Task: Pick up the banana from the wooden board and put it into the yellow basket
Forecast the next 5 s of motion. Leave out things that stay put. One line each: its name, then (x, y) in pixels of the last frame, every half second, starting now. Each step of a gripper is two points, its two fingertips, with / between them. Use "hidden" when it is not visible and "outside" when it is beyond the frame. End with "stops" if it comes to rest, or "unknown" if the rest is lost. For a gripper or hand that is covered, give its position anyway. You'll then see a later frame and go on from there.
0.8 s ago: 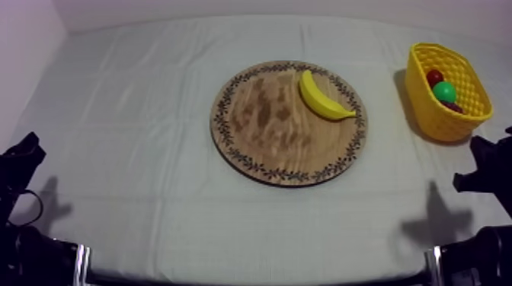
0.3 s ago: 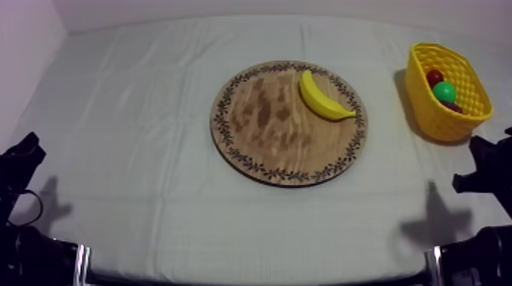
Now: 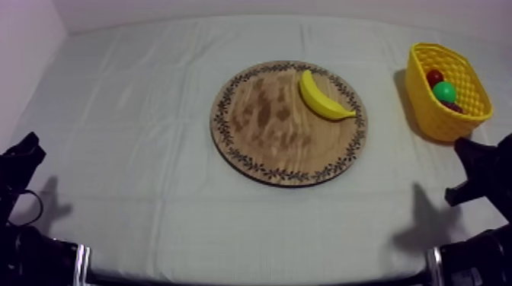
yellow banana: (322, 101) (322, 101) (322, 101) (322, 101) (322, 101) (322, 101) (322, 101) (322, 101) (322, 101) (322, 100) (324, 84)
robot's right gripper: (462, 142)/(463, 141) (444, 146)/(444, 146) (430, 101)/(430, 100) (385, 28)/(385, 28) (350, 13)/(353, 11) (330, 27)/(369, 5) (319, 64)/(360, 41) (304, 95)/(342, 73) (297, 106)/(332, 85) (307, 104)/(323, 94) (309, 87)/(323, 77)

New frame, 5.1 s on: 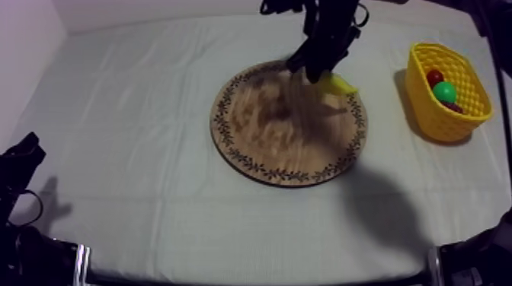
yellow banana: (325, 77) (338, 33) (380, 25) (434, 39) (462, 53) (451, 68) (440, 82) (433, 91) stops
robot's right gripper: (309, 77)/(324, 68) (320, 28)/(336, 19) (363, 15)/(380, 9) (437, 25)/(453, 22) (456, 40)/(472, 39) (440, 71)/(457, 70) (428, 77)/(466, 76) (441, 65)/(471, 65) (469, 75)/(478, 75) (479, 108)/(479, 107) (473, 141)/(473, 141)

